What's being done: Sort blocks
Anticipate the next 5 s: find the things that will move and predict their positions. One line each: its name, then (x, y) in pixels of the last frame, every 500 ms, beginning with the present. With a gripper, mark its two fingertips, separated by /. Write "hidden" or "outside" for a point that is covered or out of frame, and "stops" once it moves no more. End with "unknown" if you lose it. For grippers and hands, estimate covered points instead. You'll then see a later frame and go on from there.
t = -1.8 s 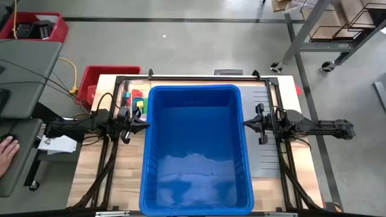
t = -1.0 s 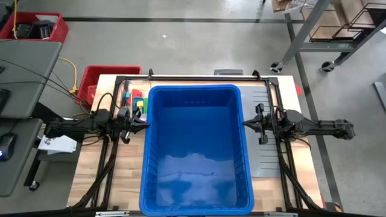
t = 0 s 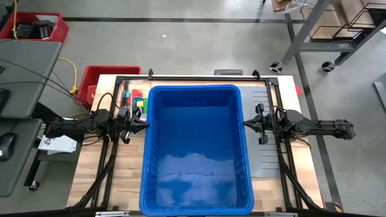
robot's left gripper: (150, 126)/(150, 126) (150, 126)/(150, 126) (150, 126)/(150, 126) (150, 126)/(150, 126) (150, 126)/(150, 126) (150, 126)/(150, 126) (150, 126)/(150, 126) (150, 126)/(150, 126) (150, 126)/(150, 126) (114, 83)/(113, 83) (134, 83)/(134, 83)
robot's right gripper: (242, 124)/(242, 124) (242, 124)/(242, 124) (242, 124)/(242, 123) (242, 124)/(242, 124) (242, 124)/(242, 124) (242, 124)/(242, 124) (242, 124)/(242, 124) (311, 70)/(311, 70) (285, 71)/(285, 71) (277, 62)/(277, 62) (274, 62)/(274, 62)

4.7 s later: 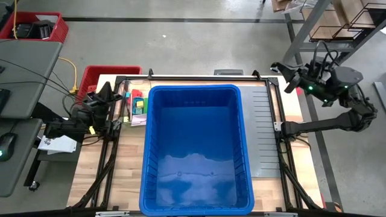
blue plastic bin: (196, 148) (196, 148) (196, 148) (196, 148) (196, 148) (195, 148) (190, 149) stops
grey slotted divider: (256, 130) (256, 130) (256, 130) (256, 130) (256, 130) (253, 135) (249, 143) (248, 147) stops
grey slotted divider: (256, 130) (256, 130) (256, 130) (256, 130) (256, 130) (254, 132) (252, 139) stops
robot's left gripper: (109, 83)/(109, 83) (129, 66)/(129, 66) (175, 101)/(175, 101) (174, 111)/(174, 111) (165, 98)/(165, 98) (152, 98)/(152, 98) (143, 94)/(143, 94) (138, 127)/(138, 127) (116, 168)/(116, 168) (124, 181)/(124, 181) (135, 162)/(135, 162)
robot's right gripper: (274, 63)/(274, 63) (268, 73)/(268, 73) (267, 116)/(267, 116) (262, 134)/(262, 134) (258, 142)/(258, 142) (252, 148)/(252, 148) (246, 159)/(246, 159) (254, 137)/(254, 137) (262, 127)/(262, 127) (254, 160)/(254, 160) (233, 174)/(233, 174)

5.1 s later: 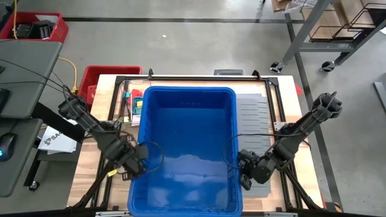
blue plastic bin: (188, 150) (190, 146) (192, 139) (193, 134) (193, 134) (193, 134) (193, 134) (193, 132) (192, 127) (192, 125) (192, 124)
grey slotted divider: (248, 147) (251, 154) (253, 159) stops
clear bag of coloured blocks: (137, 104) (138, 103) (138, 103) (138, 103) (138, 103) (138, 103) (138, 103) (138, 102) (137, 99) (137, 97) (137, 95)
robot's left gripper: (135, 157)/(135, 157) (143, 129)/(143, 129) (157, 105)/(157, 105) (155, 85)/(155, 85) (151, 127)/(151, 127) (154, 167)/(154, 167) (128, 192)/(128, 192) (132, 158)/(132, 158) (130, 137)/(130, 137) stops
robot's right gripper: (232, 173)/(232, 173) (232, 165)/(232, 165) (227, 166)/(227, 166) (232, 171)/(232, 171) (243, 117)/(243, 117) (247, 112)/(247, 112) (249, 109)/(249, 109) (254, 118)/(254, 118) (254, 128)/(254, 128) (248, 128)/(248, 128) (250, 115)/(250, 115)

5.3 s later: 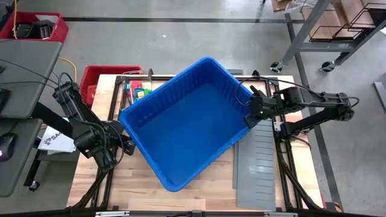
blue plastic bin: (192, 123) (192, 123) (193, 123) (198, 128) (200, 133) (201, 134) (203, 134) (204, 134) (202, 136) (196, 139) (182, 145)
robot's left gripper: (132, 138)/(132, 138) (137, 146)/(137, 146) (141, 146)/(141, 146) (140, 139)/(140, 139) (132, 131)/(132, 131) (134, 127)/(134, 127) (141, 130)/(141, 130) (142, 138)/(142, 138) (140, 148)/(140, 148) (131, 155)/(131, 155) (128, 148)/(128, 148)
robot's right gripper: (250, 114)/(250, 114) (252, 113)/(252, 113) (254, 120)/(254, 120) (246, 145)/(246, 145) (220, 168)/(220, 168) (222, 147)/(222, 147) (246, 112)/(246, 112) (257, 89)/(257, 89) (259, 102)/(259, 102) (256, 114)/(256, 114) (250, 129)/(250, 129)

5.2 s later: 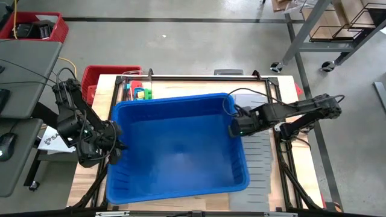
blue plastic bin: (177, 147) (168, 150) (165, 151) stops
grey slotted divider: (245, 162) (238, 162) (235, 162) (235, 162) (235, 163) (234, 166) (236, 171) stops
robot's left gripper: (127, 147)/(127, 147) (127, 144)/(127, 144) (135, 139)/(135, 139) (138, 133)/(138, 133) (139, 134)/(139, 134) (139, 135)/(139, 135) (139, 135)/(139, 135) (139, 135)/(139, 135) (139, 140)/(139, 140) (139, 141)/(139, 141) (139, 147)/(139, 147)
robot's right gripper: (239, 131)/(239, 131) (229, 140)/(229, 140) (251, 159)/(251, 159) (261, 191)/(261, 191) (257, 183)/(257, 183) (247, 199)/(247, 199) (256, 216)/(256, 216) outside outside outside outside

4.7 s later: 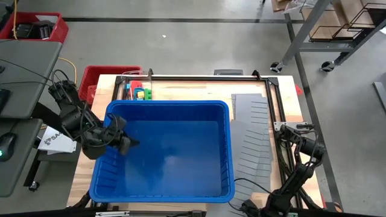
blue plastic bin: (165, 151) (164, 151) (164, 151) (164, 152) (165, 152) (167, 153) (176, 155) (175, 155) (171, 154) stops
grey slotted divider: (236, 171) (233, 172) (234, 170) (250, 154) (249, 137) (247, 129) (248, 125) (246, 116) (244, 107) (236, 99) (214, 101)
robot's left gripper: (140, 143)/(140, 143) (139, 146)/(139, 146) (141, 140)/(141, 140) (140, 137)/(140, 138) (170, 111)/(174, 118) (214, 90)/(217, 100) (235, 98)/(235, 108) (219, 96)/(218, 106) (172, 65)/(174, 77) (155, 69)/(158, 80) (147, 71)/(152, 81)
robot's right gripper: outside outside outside (275, 197)/(275, 197) (279, 173)/(279, 173) (277, 156)/(277, 156) (273, 154)/(273, 154) (263, 137)/(263, 137) (260, 107)/(260, 107) (258, 91)/(258, 91) (252, 90)/(252, 90)

